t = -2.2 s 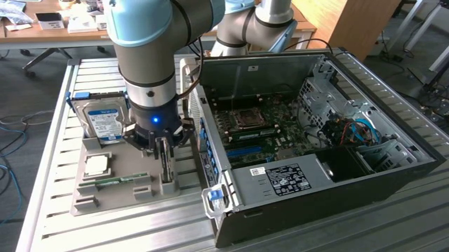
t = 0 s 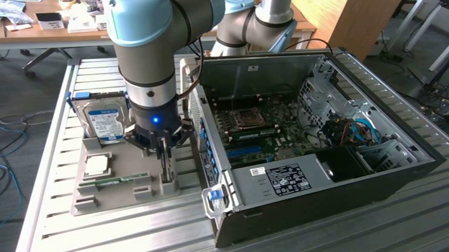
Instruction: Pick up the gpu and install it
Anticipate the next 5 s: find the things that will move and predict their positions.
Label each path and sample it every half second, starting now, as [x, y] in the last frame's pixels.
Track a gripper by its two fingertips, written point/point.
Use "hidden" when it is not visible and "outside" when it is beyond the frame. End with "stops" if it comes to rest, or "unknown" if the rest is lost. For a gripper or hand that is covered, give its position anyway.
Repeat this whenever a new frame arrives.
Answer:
graphics card: [165, 155] [165, 155] [165, 155] [165, 155] [165, 154] [165, 153] [164, 151] [164, 149] [164, 147] [163, 144] [163, 142]
gripper: [169, 157]/[161, 158] [169, 157]/[161, 158] [169, 157]/[161, 158] [169, 156]/[161, 157] [169, 155]/[161, 156] [168, 153]/[160, 154] [168, 151]/[160, 152] [168, 149]/[160, 150] [168, 147]/[159, 148] [167, 144]/[159, 145] [167, 142]/[159, 143]

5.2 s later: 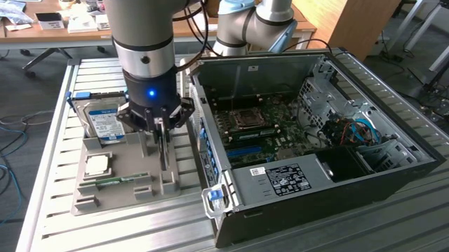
graphics card: [163, 141] [162, 139] [162, 137] [161, 134] [161, 132] [160, 129] [160, 127] [160, 125] [160, 123] [160, 121] [159, 119]
gripper: [167, 141]/[158, 142] [167, 138]/[158, 139] [166, 136]/[158, 137] [166, 133]/[157, 134] [166, 131]/[157, 132] [165, 128]/[156, 129] [165, 126]/[156, 127] [165, 124]/[156, 125] [165, 122]/[155, 123] [164, 119]/[155, 120] [164, 117]/[154, 118]

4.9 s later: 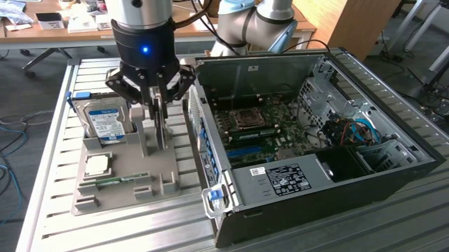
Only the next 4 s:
graphics card: [159, 120] [159, 117] [158, 114] [158, 111] [157, 108] [157, 105] [157, 103] stops
gripper: [164, 117]/[155, 118] [164, 114]/[154, 115] [163, 111]/[154, 112] [163, 108]/[153, 109] [163, 105]/[152, 106] [162, 102]/[152, 103] [162, 100]/[152, 100] stops

